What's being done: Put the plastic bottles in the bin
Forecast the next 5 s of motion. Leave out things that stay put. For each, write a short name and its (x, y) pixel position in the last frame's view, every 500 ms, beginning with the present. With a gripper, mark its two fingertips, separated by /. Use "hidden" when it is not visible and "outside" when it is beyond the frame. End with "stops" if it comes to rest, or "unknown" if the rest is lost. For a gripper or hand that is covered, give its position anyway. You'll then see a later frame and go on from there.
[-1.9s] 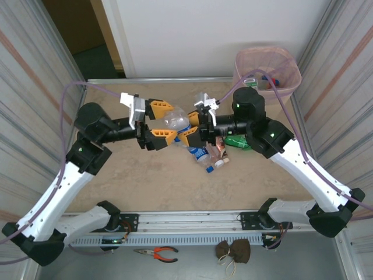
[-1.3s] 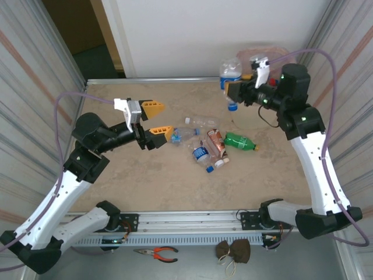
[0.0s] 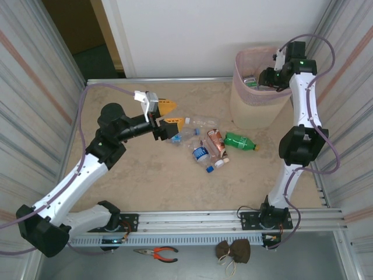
clear bottle with dark blue label: (268, 79) (265, 86) stops
robot's left gripper: (176, 106)/(184, 120) (176, 106)/(183, 121) (175, 106)/(183, 120) (172, 106)/(181, 119) (172, 109)/(181, 120) (165, 113)/(177, 113) (163, 131)/(172, 118) (174, 143)/(178, 123) (177, 144)/(177, 126) (175, 142)/(175, 128) (173, 139)/(172, 128)
robot's right gripper: (261, 82)/(270, 83) (258, 88)/(272, 90) (260, 82)/(272, 84) (258, 79)/(264, 80) (258, 78)/(266, 80) (267, 69)/(278, 70) (269, 76)/(281, 78) (269, 81)/(280, 83) (271, 81)/(283, 83) (272, 83)/(283, 85) (273, 84)/(284, 85)

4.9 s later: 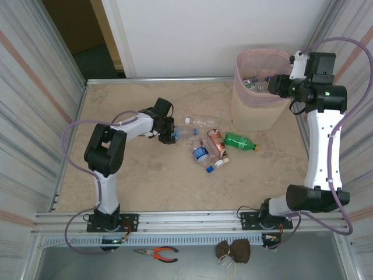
clear bottle with light blue and purple label: (182, 133) (177, 122) (173, 110) (173, 110) (176, 117) (179, 124) (188, 121) (200, 109) (238, 81) (271, 65) (282, 68)
robot's left gripper: (174, 140)/(174, 128) (166, 127)/(167, 116) (161, 107)/(166, 99) (170, 93)/(175, 95) (177, 108)/(178, 119) (183, 122)/(181, 135) (184, 120)/(181, 137) (173, 108)/(177, 132) (163, 105)/(172, 126) (167, 107)/(176, 126) (169, 107)/(177, 126)
robot's right gripper: (273, 84)/(284, 85) (269, 88)/(280, 89) (255, 90)/(265, 89) (220, 107)/(227, 100) (193, 129)/(198, 114) (181, 143)/(182, 124) (180, 141)/(180, 129) (187, 130)/(189, 119) (232, 83)/(241, 77) (270, 62)/(280, 63) (276, 69)/(285, 70)

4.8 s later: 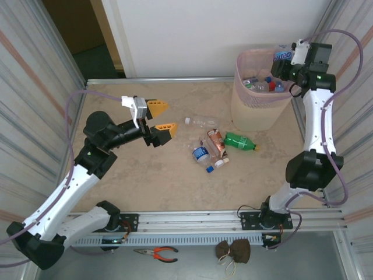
clear bottle with light blue and purple label: (282, 65) (281, 72) (281, 79) (280, 85) stops
Pepsi bottle with blue cap: (201, 155) (201, 155) (201, 155) (201, 155) (201, 155) (201, 155) (201, 155) (201, 155) (199, 157) (194, 158) (193, 157)
robot's left gripper: (168, 107)/(177, 125) (169, 108)/(177, 126) (168, 107)/(177, 125) (170, 108)/(179, 124) (172, 111)/(183, 117) (173, 128)/(187, 124) (178, 149)/(191, 142) (188, 155)/(200, 147) (190, 156)/(201, 149) (184, 157)/(195, 149) (184, 154)/(193, 148)
robot's right gripper: (275, 67)/(285, 68) (274, 79)/(285, 80) (274, 79)/(289, 81) (278, 73)/(292, 74) (270, 80)/(283, 81) (261, 95)/(275, 94) (261, 102)/(274, 102) (260, 102)/(273, 102) (260, 102)/(273, 102) (257, 103)/(270, 102) (255, 103)/(268, 102)

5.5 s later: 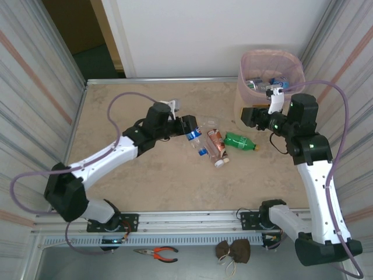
Pepsi bottle with blue cap: (195, 136) (194, 136) (194, 135) (193, 135) (217, 110) (241, 85) (259, 69) (268, 66) (270, 67) (263, 73) (260, 76)
robot's left gripper: (187, 124)/(196, 122) (194, 115)/(199, 124) (195, 118)/(195, 133) (195, 118)/(195, 134) (193, 114)/(193, 134) (171, 108)/(179, 131) (170, 108)/(179, 129) (169, 108)/(178, 128) (169, 105)/(179, 125) (169, 105)/(179, 124) (172, 105)/(182, 121)
robot's right gripper: (242, 109)/(253, 107) (217, 121)/(224, 113) (199, 151)/(201, 132) (189, 151)/(191, 136) (188, 148)/(190, 136) (217, 107)/(223, 102) (260, 64)/(267, 70) (274, 58)/(276, 69) (269, 58)/(269, 71) (270, 55)/(270, 73) (269, 47)/(275, 62)

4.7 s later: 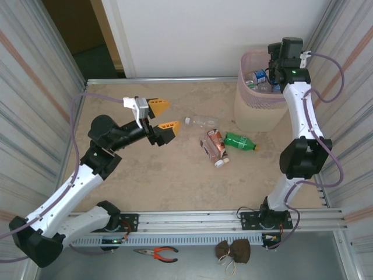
clear bottle with white label and cap: (212, 151) (212, 151) (212, 151) (212, 151) (212, 151) (212, 151) (211, 151) (210, 152) (209, 142) (212, 126) (241, 87)
robot's left gripper: (170, 104)/(179, 123) (173, 105)/(184, 117) (168, 108)/(180, 113) (154, 111)/(166, 112) (149, 114)/(160, 115) stops
robot's right gripper: (274, 50)/(274, 68) (260, 53)/(270, 65) (226, 82)/(242, 83) (201, 121)/(214, 117) (198, 137)/(209, 132) (199, 140)/(209, 136) (199, 142)/(208, 138) (200, 141)/(207, 138) (198, 134)/(205, 132) (205, 110)/(213, 109) (252, 61)/(258, 65)

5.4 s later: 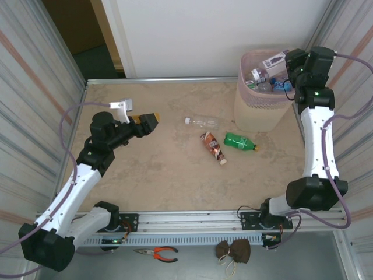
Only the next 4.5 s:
clear bottle with white label and cap: (272, 66) (274, 74) (277, 82) (277, 86) (275, 86) (274, 86) hidden hidden hidden (272, 86)
robot's right gripper: (292, 55)/(294, 63) (293, 75)/(293, 84) (294, 74)/(293, 89) (296, 71)/(295, 86) (279, 53)/(285, 62) (272, 75)/(273, 76) (272, 89)/(272, 89) (269, 78)/(271, 79) (235, 93)/(241, 93) (210, 122)/(223, 120)

